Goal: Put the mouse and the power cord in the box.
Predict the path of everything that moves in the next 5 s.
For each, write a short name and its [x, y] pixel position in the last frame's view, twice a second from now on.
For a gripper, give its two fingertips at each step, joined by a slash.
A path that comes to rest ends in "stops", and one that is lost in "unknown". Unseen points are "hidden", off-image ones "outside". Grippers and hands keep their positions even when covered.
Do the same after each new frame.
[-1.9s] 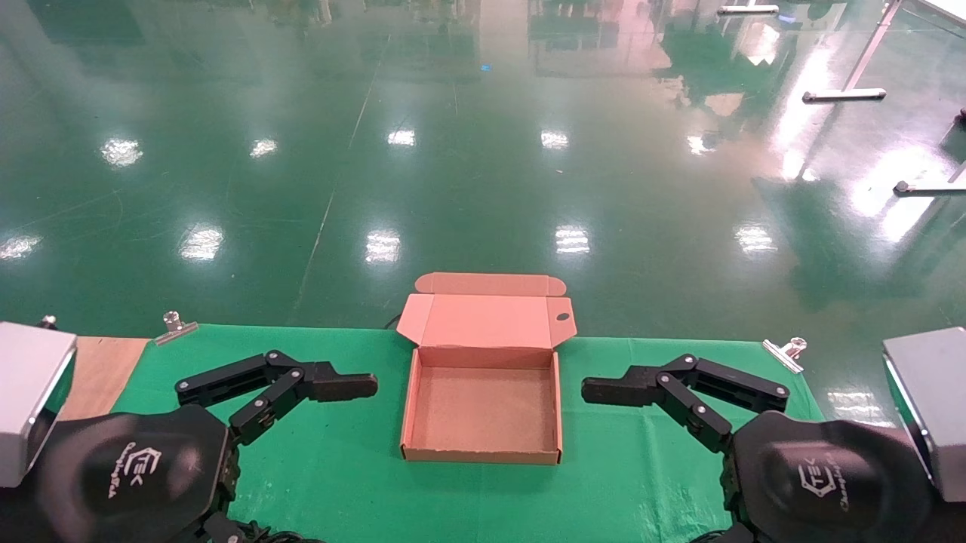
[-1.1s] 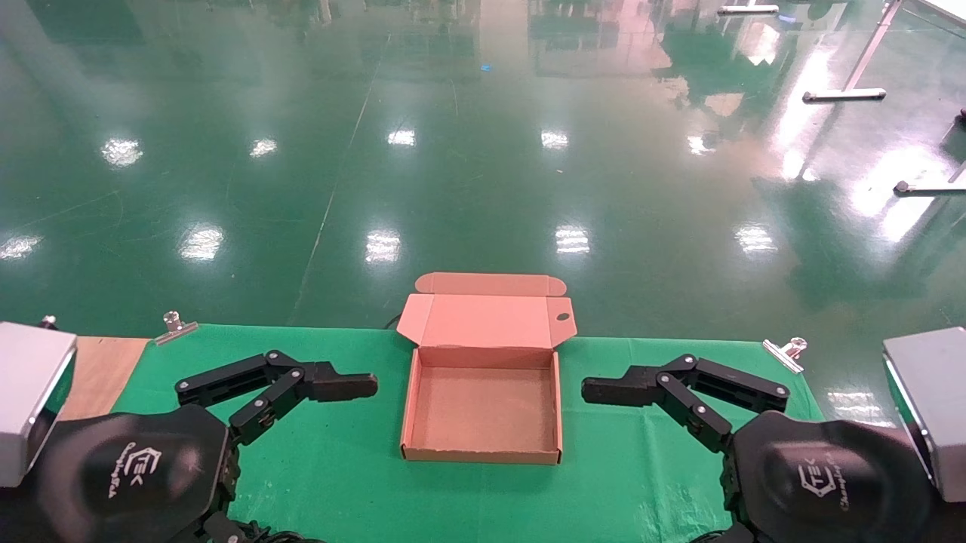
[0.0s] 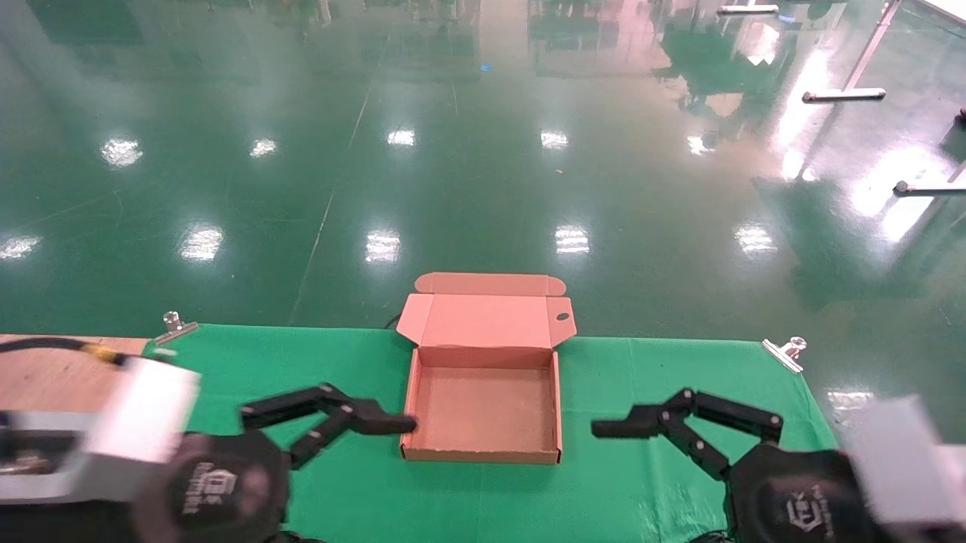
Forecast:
black bundled power cord: [266, 540] [266, 540] [266, 540] [266, 540] [266, 540] [266, 540] [260, 525] [253, 507] [273, 462] [334, 377] [394, 292]
black wired mouse: hidden hidden hidden [795, 538] [795, 538] [795, 538] [783, 535] [768, 532] [736, 499] [678, 422] [620, 345]
robot's left gripper: outside/[395, 452] outside/[322, 507] outside/[273, 496] outside/[282, 505] outside/[275, 509] outside/[273, 518] outside/[268, 536] outside/[264, 531] [252, 469]/[258, 455] [316, 323]/[320, 310] [397, 256]/[401, 243]
robot's right gripper: outside/[601, 473] outside/[668, 515] outside/[691, 511] outside/[667, 517] outside/[657, 514] outside/[663, 528] outside outside [652, 480]/[649, 474] [599, 339]/[597, 334] [558, 276]/[555, 271]

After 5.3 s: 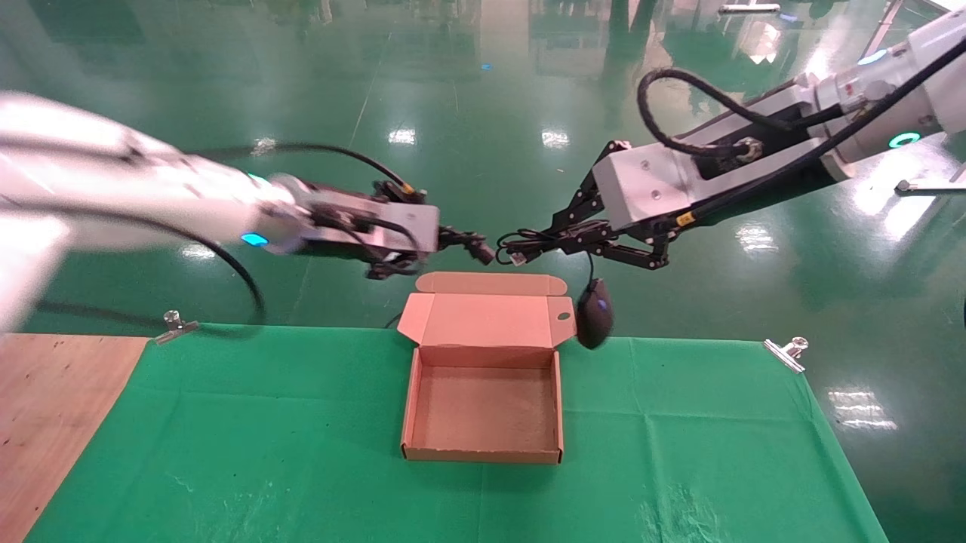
black bundled power cord: [430, 241] [452, 304] [471, 358] [481, 376] stops
black wired mouse: [586, 299] [612, 343] [631, 378] [622, 376] [597, 368] [529, 380] [473, 387] [451, 397] [467, 408] [474, 413] [477, 415]
robot's left gripper: [427, 244]/[429, 232] [467, 300]/[466, 289] [474, 367]/[474, 357] [481, 383]/[481, 372] [484, 382]/[483, 362] [454, 406]/[451, 361] [372, 422]/[363, 357] [336, 441]/[325, 375] [356, 450]/[346, 385] [356, 449]/[346, 385] [369, 444]/[357, 378]
robot's right gripper: [555, 268]/[552, 262] [580, 307]/[578, 301] [596, 336]/[594, 331] [595, 342]/[593, 337] [586, 336]/[584, 331] [530, 339]/[528, 335] [457, 360]/[455, 355] [437, 363]/[435, 359] [491, 398]/[490, 394] [497, 405]/[495, 398] [486, 436]/[483, 409]

